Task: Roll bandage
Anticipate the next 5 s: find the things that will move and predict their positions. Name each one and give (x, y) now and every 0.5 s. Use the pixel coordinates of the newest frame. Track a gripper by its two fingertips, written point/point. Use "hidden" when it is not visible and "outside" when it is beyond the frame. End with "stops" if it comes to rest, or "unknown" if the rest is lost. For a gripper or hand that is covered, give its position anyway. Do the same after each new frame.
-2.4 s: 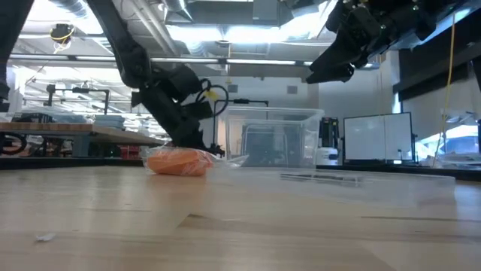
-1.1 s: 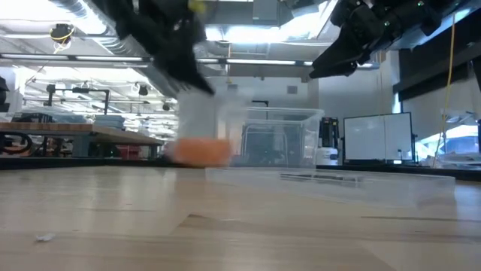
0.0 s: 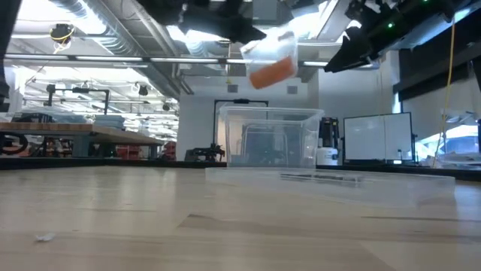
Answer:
plastic bag with orange bandage roll: (271, 59) (287, 73) (295, 72) (301, 67) (313, 70) (306, 86) (299, 101) (294, 102) (297, 122) (298, 139) (298, 142)
robot's left gripper: (264, 34)/(264, 34) (279, 49)/(279, 49) (287, 41)/(287, 41) (291, 38)/(292, 38) (253, 56)/(257, 56) (227, 66)/(230, 65) (232, 69)/(236, 68) (234, 67)/(238, 66) (238, 64)/(241, 63) stops
robot's right gripper: (324, 70)/(331, 71) (316, 44)/(321, 50) (298, 42)/(303, 48) (303, 39)/(303, 39) (314, 44)/(315, 44) (306, 64)/(306, 64) (298, 82)/(298, 82) (292, 74)/(292, 74) (298, 98)/(299, 98) (298, 108)/(303, 109) (296, 75)/(309, 75)

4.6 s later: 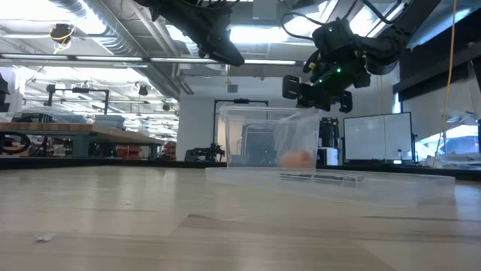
clear lid with black handle: (328, 183) (328, 183) (328, 183) (328, 183) (319, 161) (295, 97) (270, 32) (258, 11) (250, 5) (250, 5) (267, 16)
robot's left gripper: (238, 64)/(241, 63) (236, 67)/(240, 65) (231, 86)/(231, 83) (244, 129)/(235, 127) (257, 184)/(250, 187) (260, 187)/(260, 187) (265, 8)/(265, 8) outside outside stops
robot's right gripper: (297, 107)/(303, 109) (297, 67)/(311, 67) (318, 67)/(316, 76) (352, 92)/(346, 106) (373, 84)/(363, 104) (368, 85)/(360, 103) (410, 15)/(394, 45) (338, 41)/(340, 53) outside outside outside

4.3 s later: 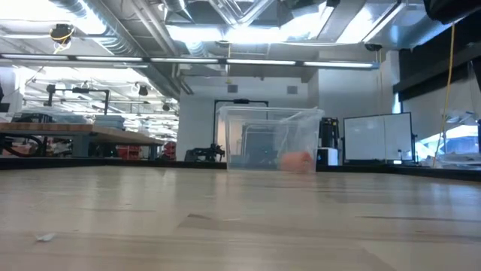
plastic bag with orange bandage roll: (298, 142) (298, 142) (298, 142) (298, 142) (312, 142) (315, 142) (315, 142) (308, 142) (286, 142) stops
clear plastic bin: (271, 139) (271, 139) (271, 139) (271, 139) (289, 139) (292, 139) (292, 139) (284, 138) (260, 138) (254, 138) (259, 138)
clear lid with black handle: (245, 2) (261, 12) (278, 23) (294, 33) (299, 53) (320, 58) (323, 69) (305, 78) (286, 78) (280, 77) (268, 86)
robot's left gripper: outside outside outside (186, 8)/(186, 4) (186, 39)/(189, 39) (187, 57)/(191, 57) (193, 61)/(198, 61) (196, 61)/(200, 61) (199, 91)/(204, 92) (196, 121)/(198, 121) (209, 130)/(212, 131)
robot's right gripper: outside outside outside (304, 35)/(304, 34) (317, 67)/(316, 66) (330, 54)/(330, 54) (332, 68)/(331, 68) (309, 82)/(308, 82) (293, 82)/(293, 82) (288, 79)/(287, 79) (271, 87)/(271, 87)

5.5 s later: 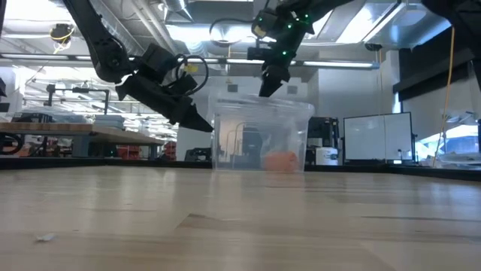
robot's left gripper: (209, 130)/(212, 131) (209, 130)/(212, 131) (209, 131)/(211, 131) (209, 130)/(212, 131) (197, 105)/(199, 103) (185, 63)/(185, 61) (172, 78)/(172, 78) (175, 71)/(175, 71) (162, 82)/(162, 82) (146, 79)/(146, 79) (135, 77)/(135, 77)
robot's right gripper: (259, 101)/(259, 101) (256, 103)/(256, 102) (251, 116)/(250, 116) (255, 93)/(255, 91) (285, 49)/(284, 54) (297, 38)/(296, 39) (316, 70)/(316, 72) (339, 84)/(339, 85) (365, 70)/(365, 70) (370, 72)/(369, 73) (369, 75)/(369, 76)

